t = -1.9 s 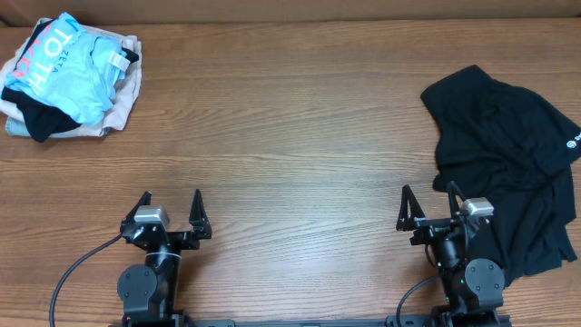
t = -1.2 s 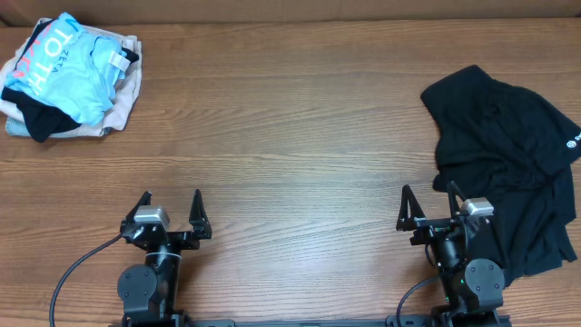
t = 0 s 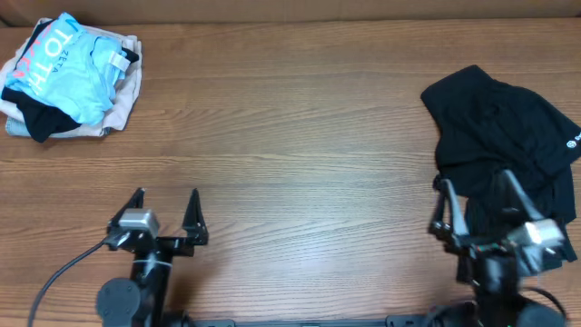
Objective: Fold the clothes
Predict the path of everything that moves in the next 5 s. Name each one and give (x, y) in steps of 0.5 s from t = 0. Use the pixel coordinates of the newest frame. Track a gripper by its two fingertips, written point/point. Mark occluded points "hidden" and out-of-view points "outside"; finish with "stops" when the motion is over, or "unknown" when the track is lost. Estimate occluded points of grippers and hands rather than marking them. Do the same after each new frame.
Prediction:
black t-shirt: (508, 168) (508, 168) (508, 168) (508, 168) (508, 168) (500, 167) (446, 169) (361, 171) (343, 170) stops
robot's left gripper: (142, 190)/(193, 190) (130, 178)/(185, 174) (151, 169)/(198, 165) (171, 134)/(214, 139) (173, 138)/(216, 142) (173, 136)/(216, 141) (159, 100)/(206, 108) (126, 107)/(180, 110) (128, 112)/(181, 115) (144, 115)/(193, 118) (145, 116)/(194, 119)
robot's right gripper: (446, 180)/(503, 172) (465, 141)/(535, 138) (404, 112)/(455, 111) (472, 118)/(503, 146) (493, 148)/(517, 178) (493, 176)/(493, 176) (429, 132)/(429, 132) (287, 184)/(312, 179) (402, 134)/(433, 149) (407, 146)/(438, 159) (409, 161)/(423, 166)

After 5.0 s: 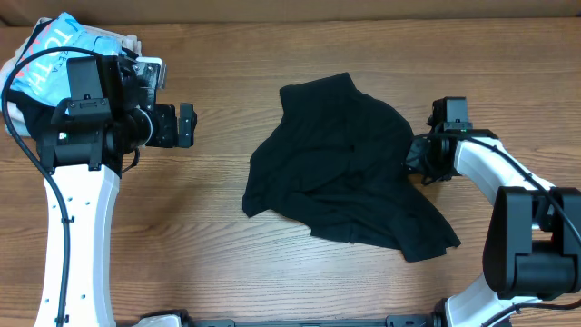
black t-shirt: (343, 170) (353, 163) (376, 162) (388, 163) (388, 163) (388, 163) (388, 163) (388, 163) (382, 163) (300, 151) (280, 150)
robot's left gripper: (145, 116)/(194, 119) (146, 116)/(195, 118) (146, 115)/(195, 118) (209, 136)/(248, 148) (253, 154)/(279, 168) (275, 150)/(293, 162) (279, 152)/(289, 159) (281, 155)/(287, 159) (263, 157)/(263, 157) (187, 93)/(187, 93) (180, 96)/(180, 96)
robot's right gripper: (409, 161)/(423, 166) (444, 126)/(444, 126) (522, 26)/(559, 58) (477, 71)/(513, 103) (461, 76)/(499, 104) (453, 91)/(491, 118) (453, 92)/(491, 119) (452, 96)/(490, 122) (442, 104)/(481, 129) (363, 146)/(402, 155) (342, 204)/(360, 205)

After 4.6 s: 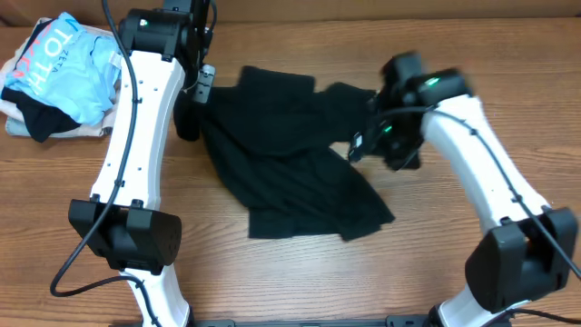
black t-shirt: (283, 149) (280, 150) (291, 149) (324, 144) (325, 145) (325, 145) (325, 146) (322, 138) (312, 120) (303, 119) (297, 152)
robot's left gripper: (182, 94)/(182, 94) (180, 96)/(180, 96) (186, 98)/(187, 98) (217, 97)/(217, 97) (224, 96)/(224, 96) (220, 97)/(220, 97) (219, 97)/(219, 97) (200, 95)/(200, 95) (180, 70)/(181, 70) (97, 81)/(97, 81) (59, 85)/(60, 85)
robot's right gripper: (349, 161)/(387, 167) (346, 211)/(362, 212) (373, 199)/(384, 204) (432, 166)/(448, 178) (357, 186)/(378, 188) (330, 218)/(353, 215) (338, 216)/(349, 215) (367, 181)/(367, 181) (482, 94)/(482, 94) (527, 104)/(527, 104) (534, 105)/(535, 105)

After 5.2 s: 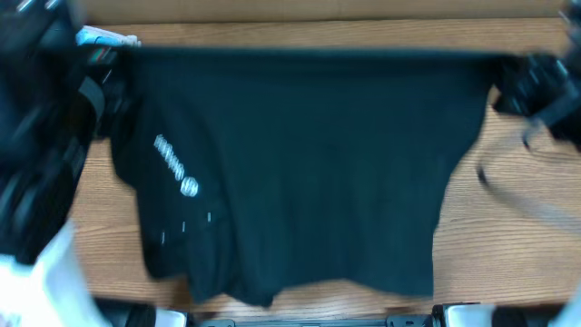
black t-shirt: (295, 163) (294, 100) (287, 98) (290, 104) (301, 120) (307, 142) stops
robot's left gripper: (94, 46)/(94, 46) outside (169, 57)/(169, 57) (211, 138)/(212, 138) (236, 171)/(238, 171) (234, 198)/(277, 213) (179, 165)/(222, 157) (178, 189)/(191, 182) (186, 187)/(208, 175) (196, 182)/(201, 180) (183, 185)/(195, 179)
robot's right gripper: (502, 57)/(502, 57) outside (439, 58)/(439, 58) (423, 128)/(423, 128) (435, 174)/(438, 175) (430, 188)/(435, 189) (422, 168)/(436, 173) (419, 165)/(436, 171) stops

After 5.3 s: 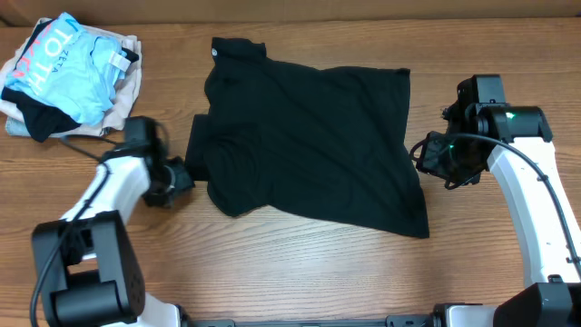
black t-shirt: (307, 142) (307, 142) (307, 142) (306, 142) (300, 143) (285, 146) stops
robot's left gripper: (172, 193)/(189, 183) (165, 170)/(187, 155) (184, 163)/(200, 151) (206, 163)/(206, 163) (170, 162)/(170, 162) (115, 148)/(140, 139) (94, 115)/(141, 96) (115, 139)/(169, 122) (169, 217)/(217, 199) (190, 230)/(214, 214) (193, 235)/(211, 223)
robot's right gripper: (418, 167)/(436, 173) (418, 176)/(438, 183) (418, 177)/(438, 184) (418, 176)/(438, 183) (418, 176)/(438, 183) (418, 177)/(438, 184) (424, 171)/(451, 181) (433, 188)/(472, 204) (415, 205)/(450, 222) (413, 199)/(447, 215) (413, 198)/(446, 215)

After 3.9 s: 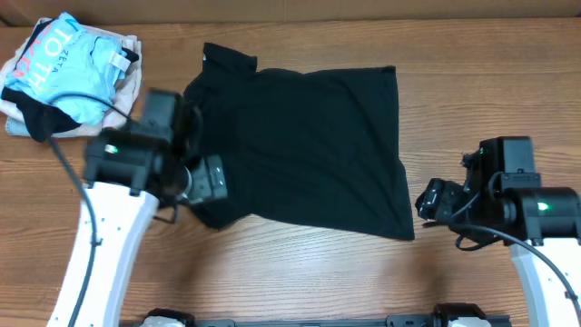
robot's left gripper: (165, 203)/(216, 188) (188, 231)/(216, 214) (194, 233)/(214, 220) (182, 226)/(190, 220) (195, 231)/(196, 231) (209, 223)/(209, 223) (204, 204)/(205, 204) (199, 181)/(199, 181) (179, 190)/(179, 190) (189, 157)/(189, 157) (190, 135)/(191, 135)
robot's right gripper: (417, 204)/(453, 220) (413, 200)/(447, 217) (413, 198)/(447, 215) (413, 198)/(446, 214) (412, 214)/(439, 230) (386, 232)/(407, 248) (384, 235)/(403, 250) (394, 246)/(395, 246) (414, 252)/(414, 252) (405, 212)/(406, 212) (398, 172)/(399, 172)

